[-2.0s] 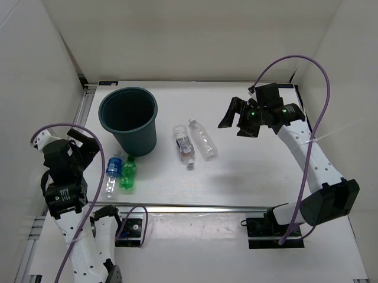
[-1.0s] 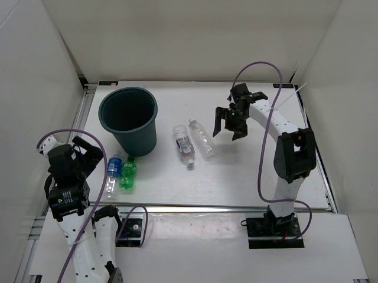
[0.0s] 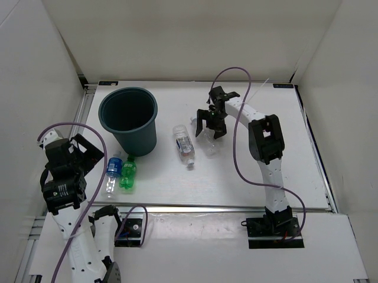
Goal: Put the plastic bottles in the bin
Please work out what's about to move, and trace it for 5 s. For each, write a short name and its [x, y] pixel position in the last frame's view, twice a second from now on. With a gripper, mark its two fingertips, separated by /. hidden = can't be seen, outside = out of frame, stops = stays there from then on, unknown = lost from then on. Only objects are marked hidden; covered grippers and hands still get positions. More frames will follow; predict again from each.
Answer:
clear unlabelled bottle: [206, 137] [203, 113] [201, 85] [186, 57] [165, 80] [144, 104] [130, 120] stops
clear bottle with white label: [184, 146] [184, 146] [184, 146] [184, 146] [184, 146] [184, 146] [184, 146] [184, 146] [184, 144] [184, 135] [180, 92]
robot's left gripper: [79, 167]/[97, 150] [77, 170]/[96, 152] [84, 172]/[101, 155] [85, 172]/[102, 154] [82, 168]/[101, 150] [82, 170]/[101, 153] [87, 176]/[105, 159] [89, 175]/[107, 158] [84, 173]/[104, 157] [85, 174]/[104, 156] [87, 163]/[108, 150]
robot's right gripper: [197, 136]/[213, 139] [202, 137]/[209, 138] [213, 123]/[221, 125] [179, 65]/[186, 66] [128, 92]/[135, 90] [128, 89]/[144, 83] [190, 73]/[208, 75] [181, 131]/[197, 132] [169, 137]/[184, 138] [182, 132]/[185, 133] [181, 76]/[186, 78]

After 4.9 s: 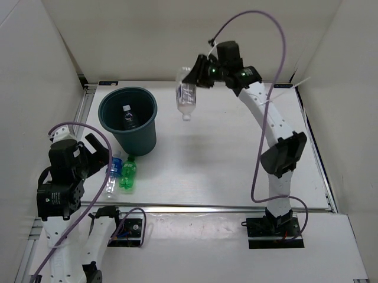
clear bottle with white label: [186, 93] [134, 87] [121, 121] [138, 120] [140, 116] [140, 116] [140, 116] [140, 116] [140, 116] [140, 116] hidden
blue-labelled bottle: [113, 174] [113, 174] [113, 174] [113, 174] [113, 174] [113, 174] [111, 174] [107, 171] [96, 154] [102, 86] [126, 98]
robot's left gripper: [87, 164]/[108, 150] [87, 165]/[111, 154] [87, 160]/[111, 151] [99, 174]/[119, 162] [98, 171]/[116, 157] [103, 180]/[118, 165] [103, 185]/[117, 169] [105, 183]/[114, 171] [89, 157]/[97, 144] [87, 84]/[97, 70] [111, 91]/[130, 78]
robot's right gripper: [183, 83]/[188, 85] [131, 73]/[136, 72] [128, 76]/[145, 71] [168, 51]/[189, 45] [180, 77]/[201, 71] [192, 79]/[213, 72] [193, 81]/[215, 74] [194, 80]/[217, 73] [192, 81]/[214, 73] [190, 82]/[212, 75] [195, 80]/[218, 73]

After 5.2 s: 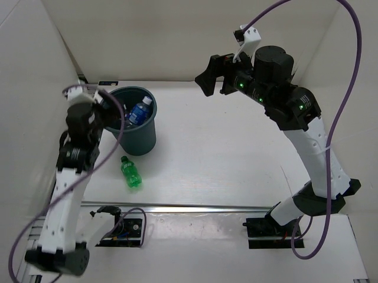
green bottle: [131, 172] [131, 172] [140, 167] [148, 162] [148, 160] [148, 160] [148, 160] [146, 162] [135, 157] [118, 130] [114, 107]
robot's left gripper: [102, 111]/[122, 101] [123, 161]/[138, 151] [127, 176]/[141, 164] [128, 177]/[141, 164] [133, 175]/[142, 160] [139, 169]/[147, 154] [142, 164]/[148, 149] [141, 167]/[146, 154] [128, 158]/[134, 147] [102, 130]/[113, 118] [94, 102]/[112, 87]
robot's right gripper: [196, 79]/[220, 72] [193, 80]/[215, 73] [192, 81]/[215, 74] [192, 81]/[215, 74] [197, 84]/[219, 76] [202, 87]/[225, 79] [204, 88]/[228, 80] [203, 92]/[226, 84] [198, 93]/[220, 86] [193, 91]/[215, 85] [192, 90]/[214, 83]

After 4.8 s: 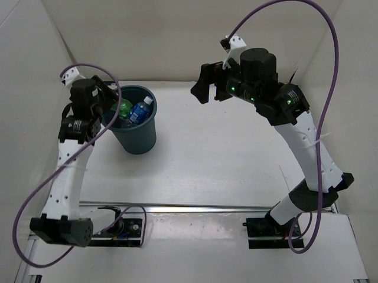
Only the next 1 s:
green bottle: [115, 103] [114, 112] [121, 109]
robot's left gripper: [99, 102]/[113, 91] [78, 99]/[100, 85] [73, 152]/[93, 136]
robot's right gripper: [192, 90]/[213, 84] [199, 83]/[221, 81] [215, 99]/[232, 109]

